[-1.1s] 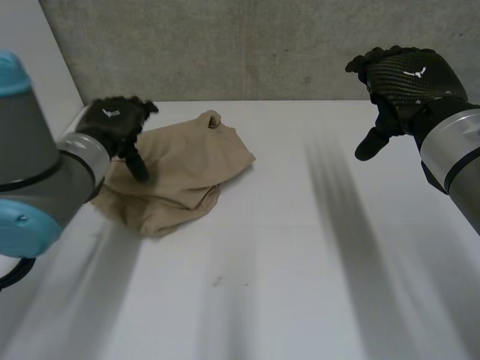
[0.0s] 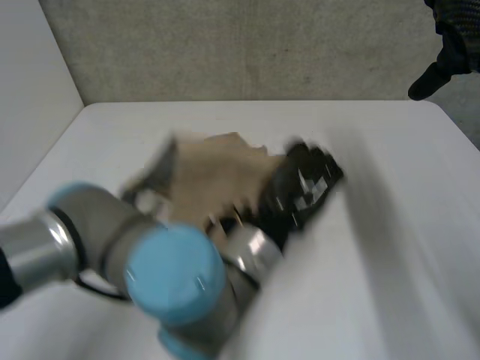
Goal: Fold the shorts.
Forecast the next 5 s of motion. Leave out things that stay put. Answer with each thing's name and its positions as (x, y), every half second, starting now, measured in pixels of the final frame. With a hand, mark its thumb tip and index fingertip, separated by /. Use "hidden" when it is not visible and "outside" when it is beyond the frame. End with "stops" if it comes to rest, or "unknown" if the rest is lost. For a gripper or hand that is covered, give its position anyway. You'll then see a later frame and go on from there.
tan shorts: (217, 187) (227, 211) (236, 235) (236, 235) (239, 206) (241, 187) (241, 185) (241, 184) (238, 202) (236, 220) (233, 238)
left robot hand: (294, 180)/(339, 174) (259, 247)/(292, 208) (224, 315)/(245, 241) (165, 245)/(168, 176) (124, 210)/(119, 136) (116, 198)/(111, 132) (112, 185)/(107, 140) (107, 173)/(103, 148) (142, 161)/(145, 115) (177, 149)/(187, 81) (212, 138)/(229, 48)
right robot hand: (413, 95)/(426, 2) (389, 129)/(386, 41) (365, 163)/(347, 79) (276, 301)/(240, 252) (264, 227)/(238, 189) (279, 151)/(257, 110) (283, 147)/(264, 106) (287, 142)/(271, 101) (314, 173)/(292, 122) (341, 204)/(313, 142) (367, 235)/(334, 163)

